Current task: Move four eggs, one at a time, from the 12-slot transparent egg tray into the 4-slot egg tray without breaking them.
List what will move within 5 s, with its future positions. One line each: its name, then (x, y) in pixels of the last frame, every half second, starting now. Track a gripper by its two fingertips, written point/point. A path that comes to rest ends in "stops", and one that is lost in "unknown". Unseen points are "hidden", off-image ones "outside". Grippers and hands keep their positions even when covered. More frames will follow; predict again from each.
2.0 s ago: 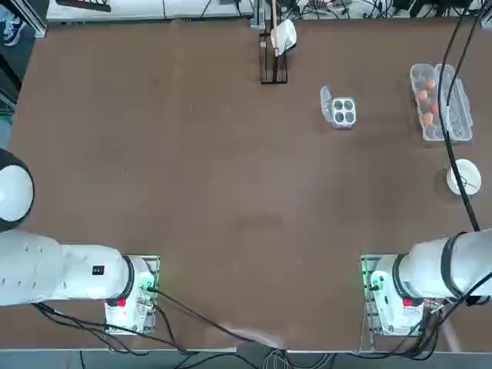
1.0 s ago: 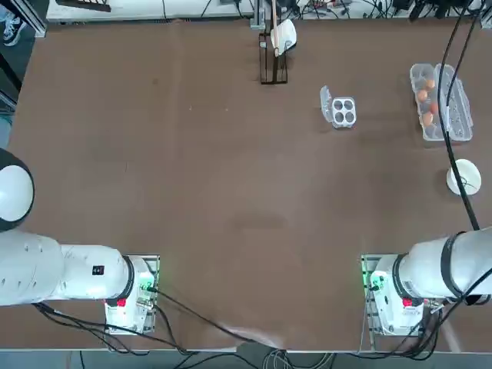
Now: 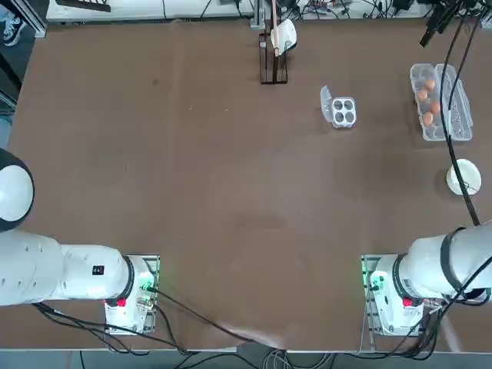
right gripper: (424, 47)/(421, 41) (429, 63)/(427, 56) (434, 85)/(432, 75) (441, 104)/(439, 83) (438, 115)/(435, 91) (434, 120)/(430, 97) (431, 124)/(427, 101) (430, 127)/(426, 105) (429, 129)/(426, 108) stops

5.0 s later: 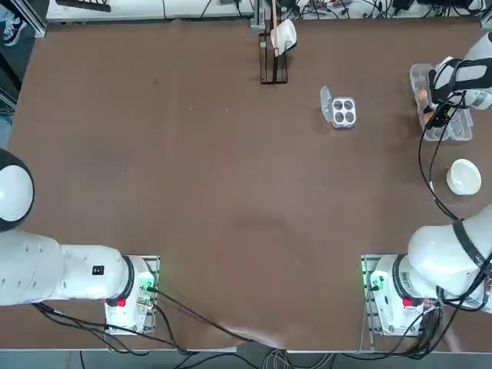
brown egg: (427, 118) (428, 118) (436, 108) (433, 96) (416, 85) (388, 90) (361, 95) (346, 101) (342, 106) (342, 109) (341, 111)
right gripper: (427, 129)/(424, 111) (428, 128)/(425, 111) (436, 118)/(433, 101) (432, 106)/(430, 89) (414, 92)/(414, 79) (385, 97)/(387, 84) (355, 101)/(360, 89) (340, 106)/(347, 96) (336, 111)/(344, 101) (336, 113)/(343, 104) (336, 115)/(343, 105)

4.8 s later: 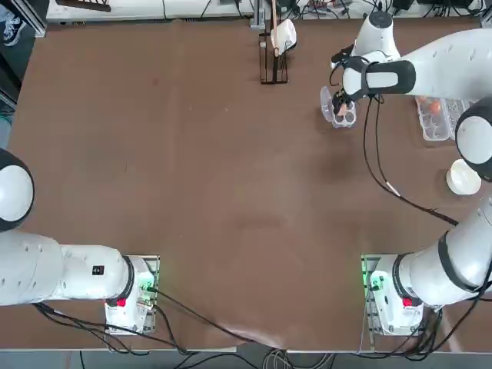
right gripper: (336, 114)/(343, 105) (335, 115)/(343, 106) (335, 117)/(343, 107) (336, 109)/(343, 98) (353, 100)/(359, 87) (385, 91)/(389, 73) (417, 81)/(420, 60) (425, 95)/(423, 74) (426, 98)/(424, 76) (424, 102)/(421, 82) (422, 105)/(419, 87)

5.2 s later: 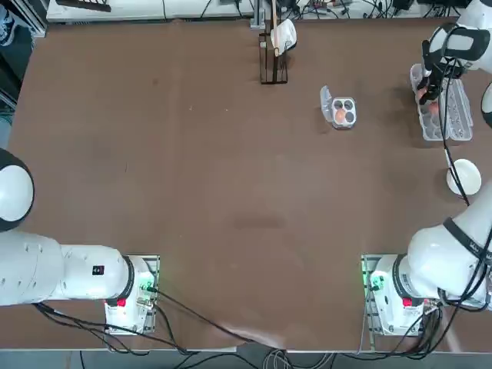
brown egg: (422, 95) (423, 95) (435, 85) (410, 76) (385, 67) (359, 71) (341, 87) (341, 98) (340, 103) stops
right gripper: (421, 104)/(418, 88) (422, 104)/(420, 88) (435, 95)/(432, 78) (407, 83)/(408, 70) (378, 71)/(384, 61) (352, 74)/(361, 65) (334, 88)/(347, 82) (334, 100)/(347, 94) (334, 104)/(347, 99) (334, 105)/(347, 99) (332, 101)/(350, 94)

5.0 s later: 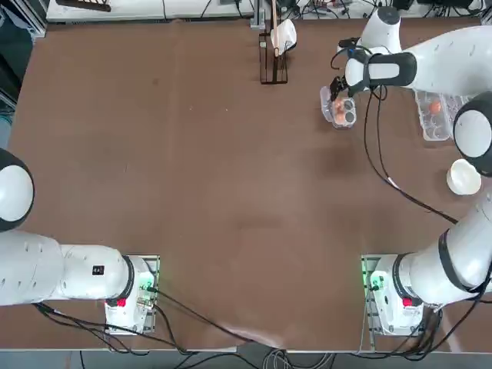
right gripper: (332, 101)/(350, 94) (343, 83)/(361, 78) (372, 78)/(382, 68) (405, 85)/(408, 75) (420, 93)/(422, 80) (429, 100)/(430, 82) (438, 108)/(439, 85) (437, 113)/(437, 90) (435, 114)/(435, 91) stops

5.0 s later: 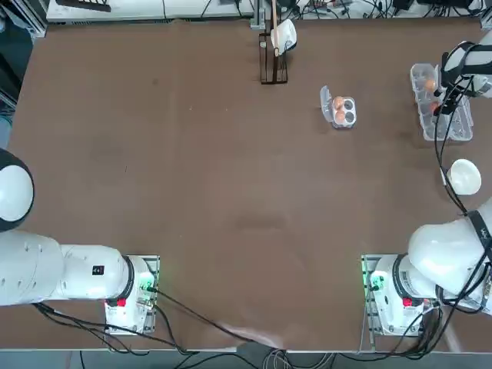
reddish-brown egg: (435, 107) (435, 107) (435, 107) (435, 107) (437, 105) (440, 100) (438, 90) (413, 83) (385, 83) (363, 90) (353, 98)
right gripper: (434, 115)/(435, 95) (434, 115)/(434, 97) (434, 115)/(434, 99) (434, 116)/(434, 100) (437, 114)/(436, 98) (441, 109)/(440, 93) (440, 98)/(439, 83) (413, 88)/(413, 77) (382, 88)/(385, 77) (358, 95)/(363, 84) (347, 104)/(353, 92)

